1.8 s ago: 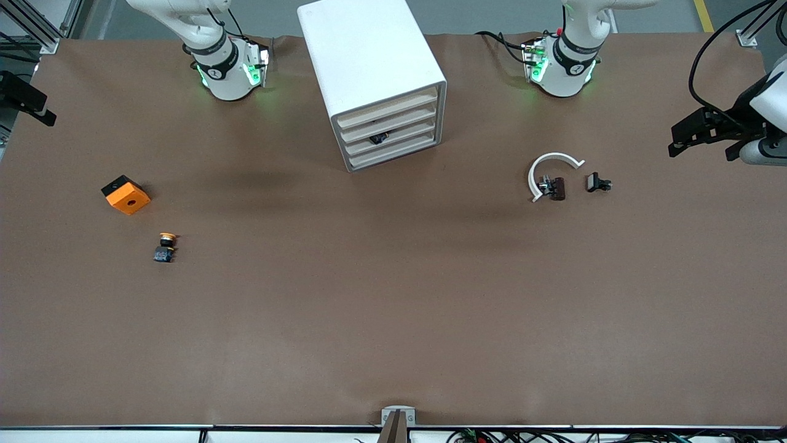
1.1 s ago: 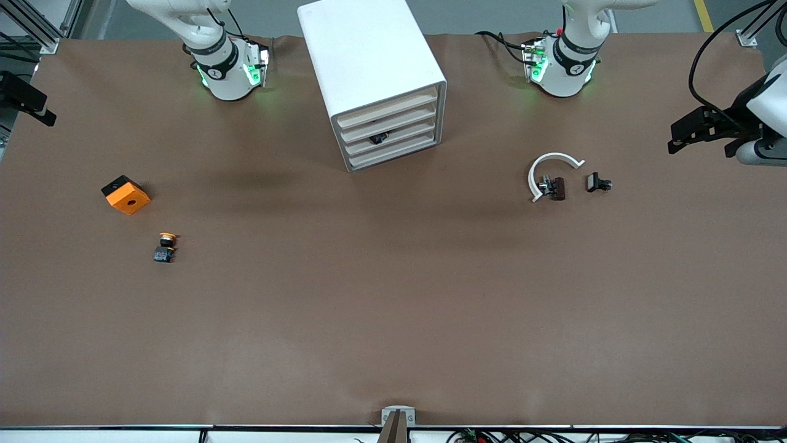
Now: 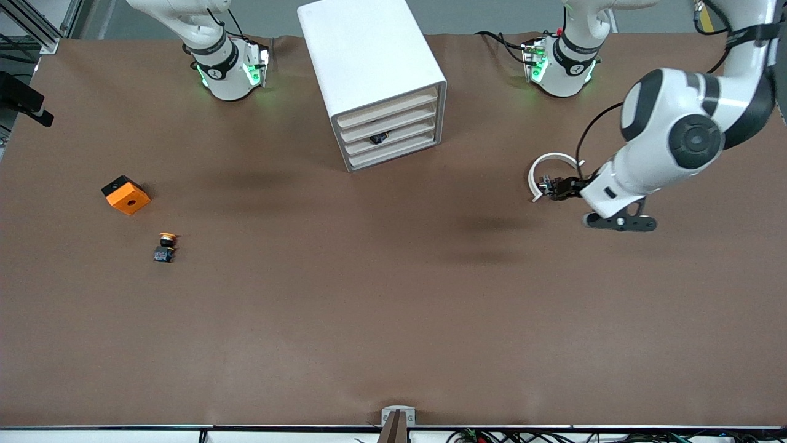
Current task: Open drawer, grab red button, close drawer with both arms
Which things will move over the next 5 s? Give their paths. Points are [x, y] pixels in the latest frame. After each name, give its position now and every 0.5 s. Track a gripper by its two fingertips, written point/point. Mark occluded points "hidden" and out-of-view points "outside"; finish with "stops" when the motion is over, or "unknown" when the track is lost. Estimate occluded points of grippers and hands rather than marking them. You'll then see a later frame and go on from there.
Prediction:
robot's left gripper: [564, 196]/[604, 199] [525, 205]/[562, 203] [476, 214]/[508, 200] [452, 213]/[475, 185] [442, 179]/[459, 149] [432, 160]/[444, 134] [419, 137]/[429, 113] [418, 127]/[424, 111] [417, 116]/[421, 101] [417, 106]/[419, 100] [419, 109]/[420, 106]
robot's right gripper: outside/[49, 122] outside/[50, 122] outside/[50, 122] outside/[50, 122] outside/[50, 122] outside/[47, 122] outside/[46, 127] [17, 158]/[67, 160] [32, 171]/[80, 173] [60, 180]/[105, 185] [143, 161]/[181, 180]

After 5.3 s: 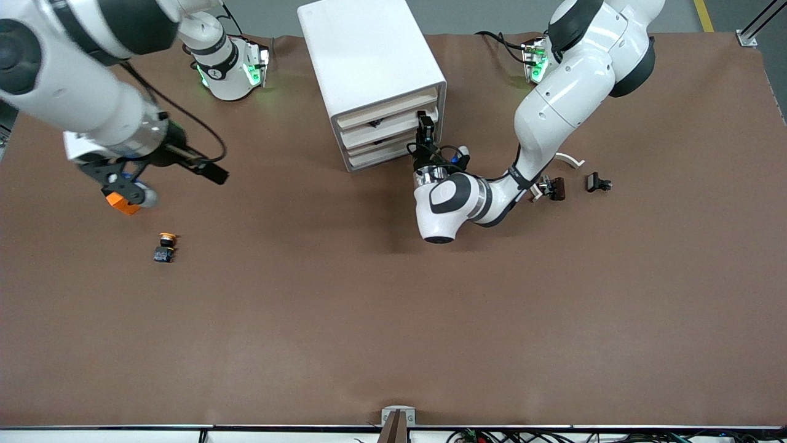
white drawer: [378, 90] [385, 112] [392, 133] [396, 144] stops
red push button: hidden [384, 130] [394, 151] [397, 162] [397, 162] [397, 162] [399, 162] [371, 174] [328, 192] [285, 210] [241, 227]
robot's left gripper: [420, 113]/[421, 110] [425, 131]/[426, 128] [435, 152]/[436, 148] [439, 162]/[440, 157] [436, 166]/[439, 151] [436, 174]/[442, 151] [434, 186]/[441, 160] [441, 199]/[454, 171] [451, 220]/[471, 192] [453, 230]/[480, 207] [457, 250]/[487, 230]
robot's right gripper: [189, 156]/[226, 178] [287, 148]/[321, 171] [347, 145]/[376, 167] [374, 135]/[403, 155] [378, 151]/[407, 170] [375, 159]/[404, 176] [378, 160]/[406, 177] [389, 163]/[402, 171] [369, 173]/[382, 182] [275, 208]/[291, 214] [226, 246]/[241, 249]

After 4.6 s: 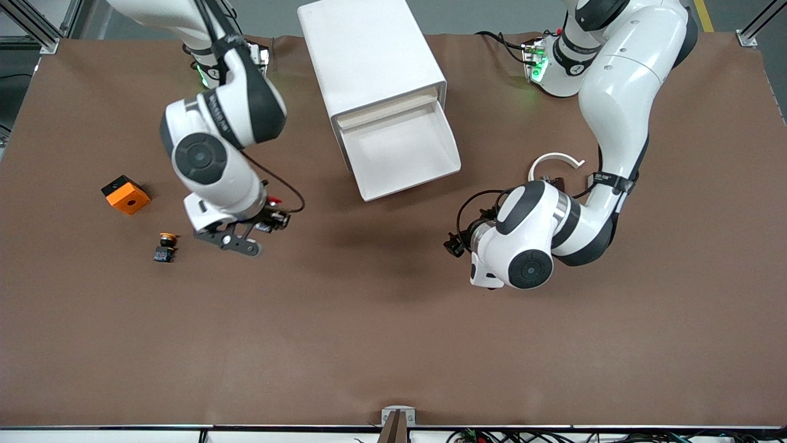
white drawer: [396, 145] [396, 145] [396, 145] [396, 145] [396, 145] [396, 145] [396, 145] [394, 140] [391, 129] [386, 116] [380, 97]
red push button: [273, 215] [229, 232] [204, 241] [204, 241] [193, 244] stops
robot's left gripper: [452, 235]/[480, 213] [455, 254]/[486, 235] [440, 251]/[473, 237] [426, 245]/[460, 233] [415, 231]/[448, 221] [405, 216]/[438, 208] [398, 205]/[432, 198] [390, 193]/[423, 184] [385, 183]/[417, 173] [380, 170]/[411, 158] [373, 155]/[403, 141]
robot's right gripper: [260, 220]/[276, 225] [210, 250]/[225, 253] [199, 245]/[212, 247] [197, 248]/[211, 250] [183, 250]/[196, 251] [187, 250]/[200, 251] [189, 251]/[203, 251] [188, 252]/[201, 253] [180, 252]/[205, 253] [168, 250]/[201, 252] [127, 231]/[165, 233]

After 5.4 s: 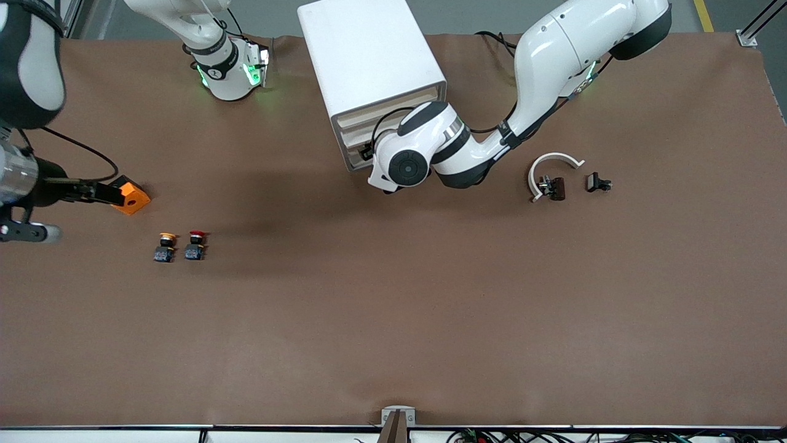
robot's left gripper: [369, 143]/[398, 129] [367, 138]/[397, 123] [369, 149]/[399, 134] [415, 196]/[447, 178] [484, 189]/[523, 174] [552, 178]/[597, 170] [595, 163]/[644, 159] [647, 137]/[697, 136] [653, 124]/[703, 123] [658, 125]/[709, 124] [662, 122]/[715, 122]
robot's right gripper: [76, 197]/[121, 201] [43, 184]/[93, 188] [32, 160]/[84, 163] [22, 123]/[73, 126] [22, 117]/[72, 119] [17, 116]/[68, 118] [12, 118]/[64, 120] [10, 118]/[63, 121] stops

